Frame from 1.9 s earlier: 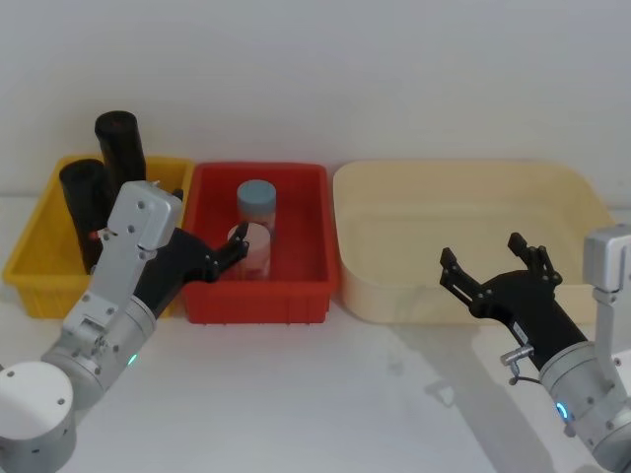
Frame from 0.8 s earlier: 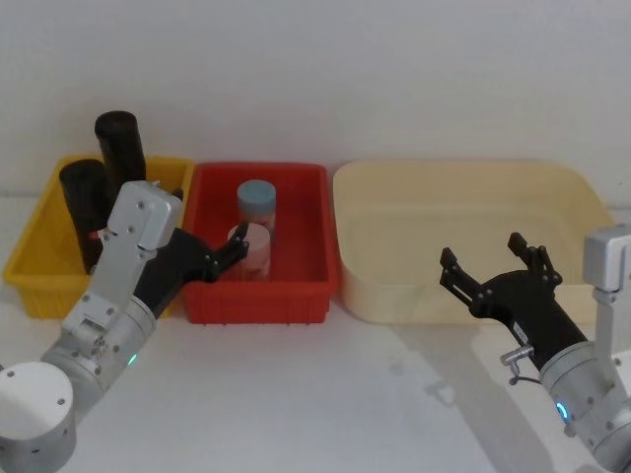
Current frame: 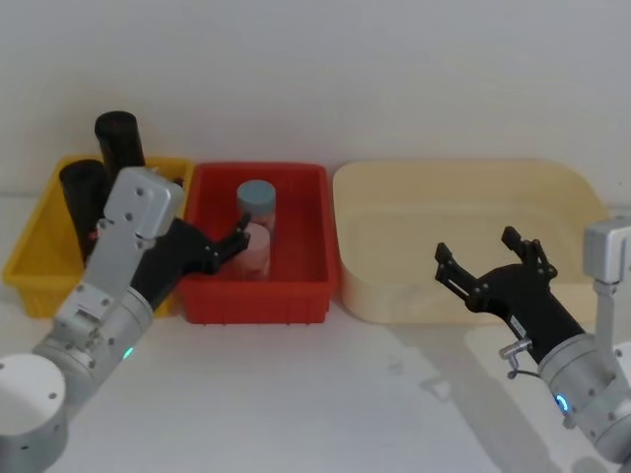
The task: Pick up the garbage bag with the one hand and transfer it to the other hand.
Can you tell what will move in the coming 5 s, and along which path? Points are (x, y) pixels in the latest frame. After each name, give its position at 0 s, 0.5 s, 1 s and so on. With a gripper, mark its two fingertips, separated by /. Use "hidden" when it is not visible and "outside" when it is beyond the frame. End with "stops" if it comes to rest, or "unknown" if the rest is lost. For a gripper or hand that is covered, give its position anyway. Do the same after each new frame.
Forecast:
left gripper: (178, 183)/(246, 218) (84, 161)/(160, 196) (46, 162)/(110, 193) (8, 163)/(59, 191) (16, 167)/(67, 196) (36, 171)/(90, 204) (53, 175)/(110, 210) (59, 175)/(115, 209) (65, 175)/(121, 208) stops
right gripper: (442, 249)/(510, 234) (380, 215)/(445, 194) (327, 209)/(390, 185) (274, 202)/(335, 176) (252, 210)/(313, 184) (239, 221)/(298, 195) (228, 231)/(285, 205) (226, 234)/(282, 207) (225, 237)/(279, 210) (225, 240)/(275, 214) (226, 244)/(270, 220)

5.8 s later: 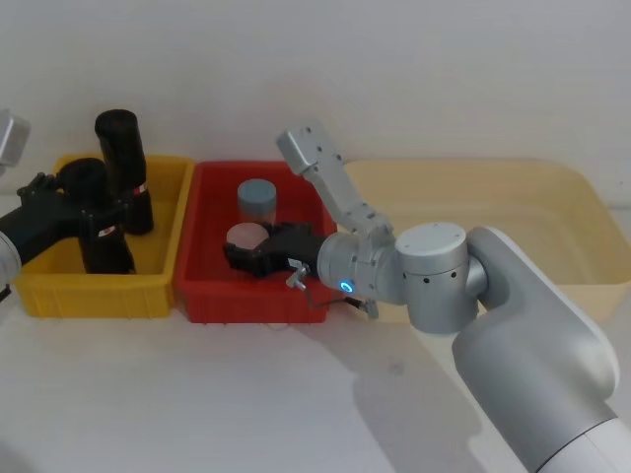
black garbage bag roll: (98, 221) (98, 220) (98, 220) (98, 219) (98, 162) (143, 97) (244, 76) (333, 81) (376, 89) (384, 91) (388, 91)
toothpick jar with pink lid: (248, 252) (248, 252) (247, 252) (247, 252) (255, 207) (303, 155) (389, 138) (449, 162) (449, 223) stops
left gripper: (69, 175)/(124, 208) (76, 178)/(119, 205) (84, 181)/(113, 203) (86, 182)/(110, 201) (81, 119)/(108, 138) (127, 49)/(154, 68) (233, 28)/(258, 48) (327, 32)/(350, 51) (377, 38)/(396, 56) (386, 40)/(406, 58) (390, 40)/(410, 58)
right gripper: (228, 250)/(261, 229) (227, 250)/(261, 229) (227, 250)/(260, 229) (227, 250)/(260, 229) (235, 199)/(272, 175) (284, 144)/(326, 120) (370, 127)/(415, 105) (437, 131)/(491, 111) (463, 142)/(533, 120) (435, 138)/(502, 113) (391, 141)/(456, 111)

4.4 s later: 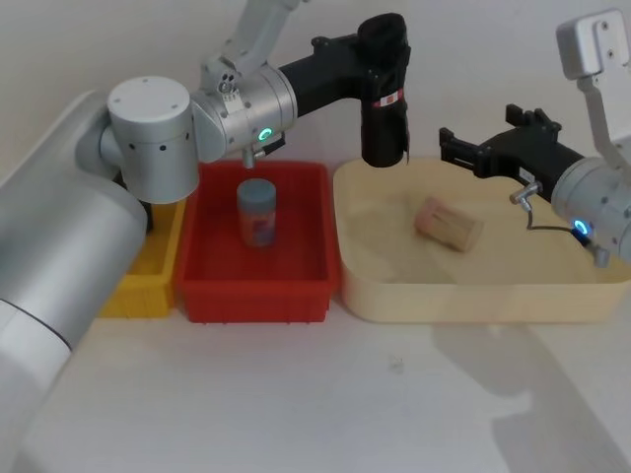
black garbage bag roll: (384, 91) (387, 91) (389, 91) (389, 91) (389, 91) (387, 92) (384, 92) (383, 92) (391, 89) (435, 96) (475, 160)
left gripper: (385, 39)/(405, 58) (389, 40)/(409, 58) (391, 40)/(411, 58) (391, 40)/(411, 58) (391, 40)/(411, 58) (391, 40)/(411, 58) (391, 40)/(411, 58) (390, 39)/(413, 57) (379, 33)/(421, 61) (371, 32)/(427, 65) (371, 32)/(427, 65)
right gripper: (445, 137)/(513, 113) (395, 141)/(461, 111) (372, 141)/(433, 110) (375, 143)/(436, 114) (364, 135)/(423, 106) (358, 124)/(409, 101) (356, 115)/(397, 97) (354, 113)/(395, 97) (362, 111)/(403, 95) (409, 104)/(454, 89) (464, 102)/(516, 89)

